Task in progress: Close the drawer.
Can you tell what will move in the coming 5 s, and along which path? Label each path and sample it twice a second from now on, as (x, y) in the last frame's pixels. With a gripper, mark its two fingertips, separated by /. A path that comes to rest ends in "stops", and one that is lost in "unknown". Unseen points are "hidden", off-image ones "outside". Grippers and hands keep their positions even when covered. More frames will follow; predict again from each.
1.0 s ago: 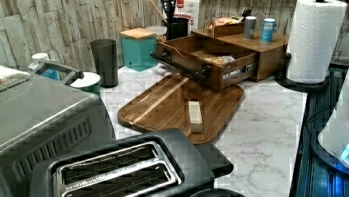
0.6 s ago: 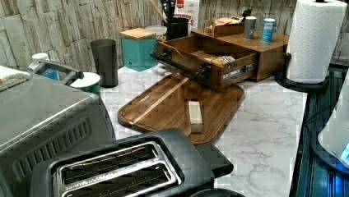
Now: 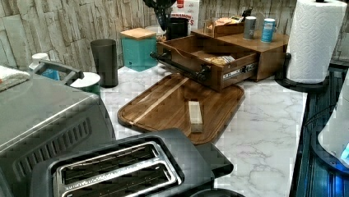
wooden drawer with black handle: (206, 60) (206, 60) (206, 60) (206, 60) (206, 60) (207, 60) (213, 58) (223, 55) (234, 51) (238, 50) (238, 50)
black robot gripper: (165, 30)/(163, 29) (163, 46)/(161, 45) (163, 61)/(160, 59) (162, 73)/(159, 71) (162, 76)/(159, 74) (167, 72)/(164, 71) (175, 68)/(172, 67) (189, 64)/(186, 62) (201, 59)/(199, 58) (207, 58)/(204, 56) (207, 58)/(204, 56)

